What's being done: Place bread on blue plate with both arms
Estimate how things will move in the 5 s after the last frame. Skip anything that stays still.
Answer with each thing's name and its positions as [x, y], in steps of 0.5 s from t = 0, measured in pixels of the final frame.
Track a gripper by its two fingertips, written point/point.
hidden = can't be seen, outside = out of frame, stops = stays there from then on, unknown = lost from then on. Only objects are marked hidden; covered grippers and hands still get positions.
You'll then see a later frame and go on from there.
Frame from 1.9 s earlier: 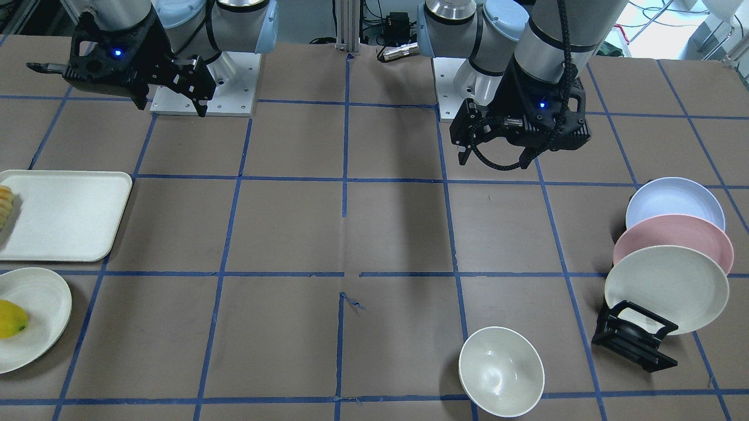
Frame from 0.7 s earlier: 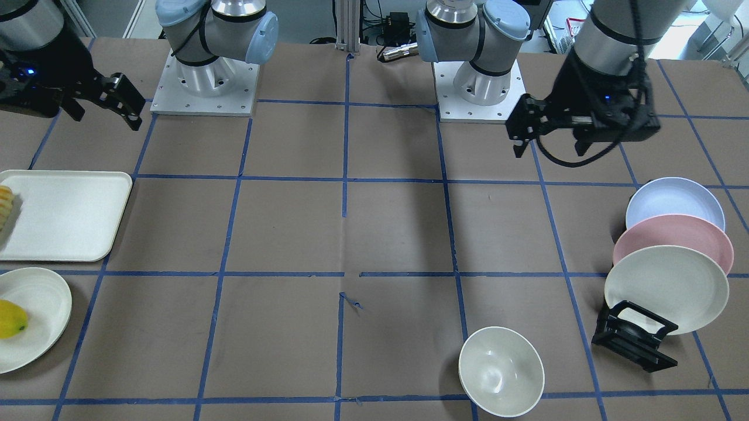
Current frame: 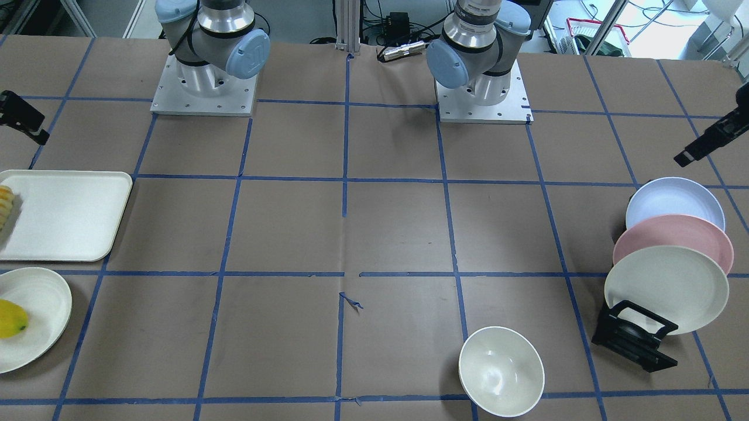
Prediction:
blue plate: [675, 209] [675, 209] [675, 209] [675, 209] [675, 209] [675, 209] [673, 209] [671, 208] [675, 203] [681, 197] [638, 188]
ridged yellow bread: [2, 207] [2, 207] [2, 207] [2, 207] [3, 207] [4, 206] [4, 201] [4, 197] [19, 199] [36, 201] [60, 200]
robot's left gripper: [711, 140]/[679, 162] [744, 146]/[720, 174] [744, 166]/[723, 194] [722, 181]/[700, 206] [716, 183]/[695, 204] [711, 186]/[692, 205] [705, 194]/[696, 203] [702, 198]/[699, 201] [703, 197]/[703, 197] [712, 182]/[712, 182] [724, 121]/[724, 121]
robot's right gripper: [45, 141]/outside outside outside outside [14, 211]/outside [3, 209]/outside outside outside [25, 191]/[18, 191] [50, 183]/[44, 183] [66, 182]/[60, 182]

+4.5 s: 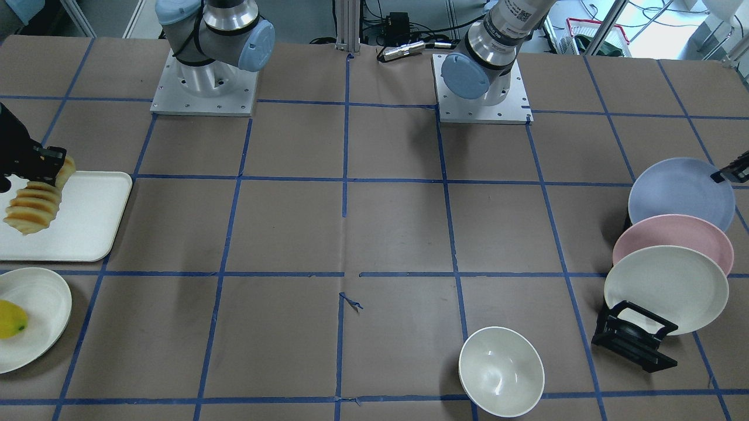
blue plate: [681, 196] [635, 188] [589, 179] [484, 210] [384, 249] [358, 251] [333, 253] stops
ridged yellow bread: [37, 201] [61, 200] [85, 199] [112, 201] [149, 208] [193, 220] [237, 232] [274, 239] [310, 245] [330, 248] [332, 247]
robot's left gripper: [714, 179]/[714, 179] [723, 118]/[723, 118] [666, 117]/[666, 117] [532, 207]/[532, 207] [401, 233]/[401, 233] [373, 235]/[373, 235] [403, 250]/[380, 251] [467, 235]/[425, 237] [516, 183]/[466, 185] [522, 163]/[466, 161] [541, 132]/[482, 128]
robot's right gripper: [51, 183]/[45, 183] [68, 182]/[61, 182] [93, 180]/[87, 180] [127, 183]/[121, 183] [157, 186]/[151, 186] [194, 196]/[188, 197] [243, 211]/[237, 211] [291, 225]/[286, 225] [327, 233]/[322, 233] [338, 232]/[333, 232] [340, 233]/[334, 233]

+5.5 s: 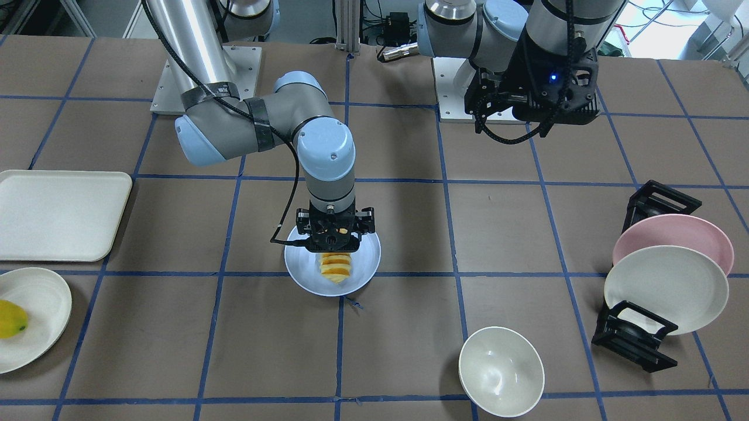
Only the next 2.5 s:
robot's left gripper: [538, 134]/[480, 130] [539, 151]/[480, 147] [537, 163]/[478, 159] stops
robot's right gripper: [356, 235]/[320, 236] [327, 220]/[281, 219] [254, 189]/[204, 183] [202, 160]/[151, 148] [197, 140]/[145, 128] [209, 135]/[156, 128]

